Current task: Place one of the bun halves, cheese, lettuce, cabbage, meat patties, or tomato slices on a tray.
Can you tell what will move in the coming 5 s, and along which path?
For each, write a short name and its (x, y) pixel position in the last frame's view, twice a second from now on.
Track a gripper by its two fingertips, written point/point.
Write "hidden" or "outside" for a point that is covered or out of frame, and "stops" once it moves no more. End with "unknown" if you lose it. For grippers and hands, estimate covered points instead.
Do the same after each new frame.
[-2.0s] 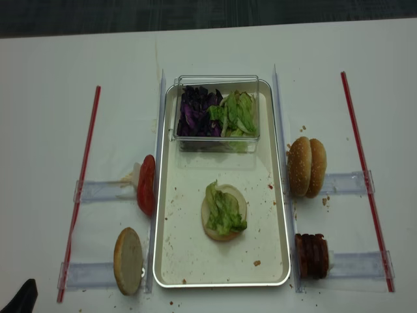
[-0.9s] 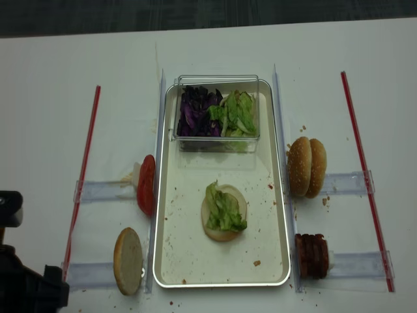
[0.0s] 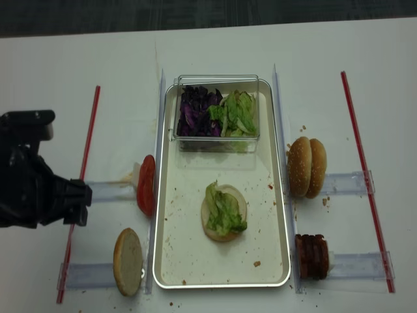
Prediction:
black robot gripper: (43, 224)/(83, 226) (52, 168)/(98, 166) (91, 163)/(133, 167) (112, 167)/(152, 172) (131, 174)/(169, 178) (137, 175)/(174, 178) (139, 177)/(176, 180) (141, 184)/(176, 187) (143, 188)/(168, 191) (145, 189)/(152, 189) (153, 186)/(159, 186)

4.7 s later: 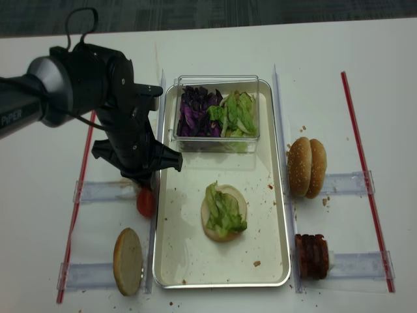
red tomato slice: (148, 185) (161, 183) (174, 181) (218, 186) (221, 197) (223, 206) (220, 209) stops
black robot gripper: (145, 189)/(151, 190) (157, 184)/(164, 185) (170, 179)/(177, 179) (215, 187)/(221, 189) (218, 198)/(224, 199) (219, 206)/(225, 207) (208, 207)/(232, 207) (206, 208)/(233, 208) (203, 206)/(231, 206) (200, 204)/(229, 204) (200, 191)/(229, 192)

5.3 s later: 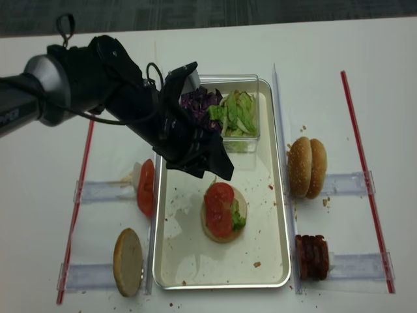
black robot gripper: (201, 177)/(230, 179) (201, 156)/(230, 159) (187, 154)/(212, 157) (165, 163)/(182, 166) (142, 170)/(153, 174) (104, 156)/(139, 167) (57, 154)/(99, 157) (39, 154)/(81, 154) (31, 150)/(75, 150) (19, 157)/(66, 155) (34, 230)/(49, 218)

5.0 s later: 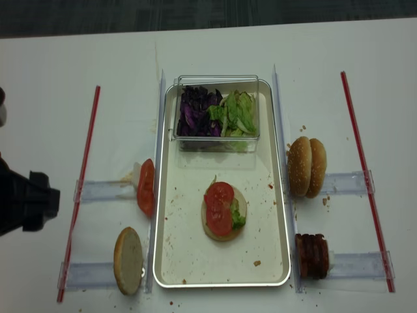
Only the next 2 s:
black robot gripper: (34, 230)/(49, 218) (40, 290)/(51, 287) (38, 277)/(45, 277) (31, 273)/(36, 274) (23, 277)/(28, 277)

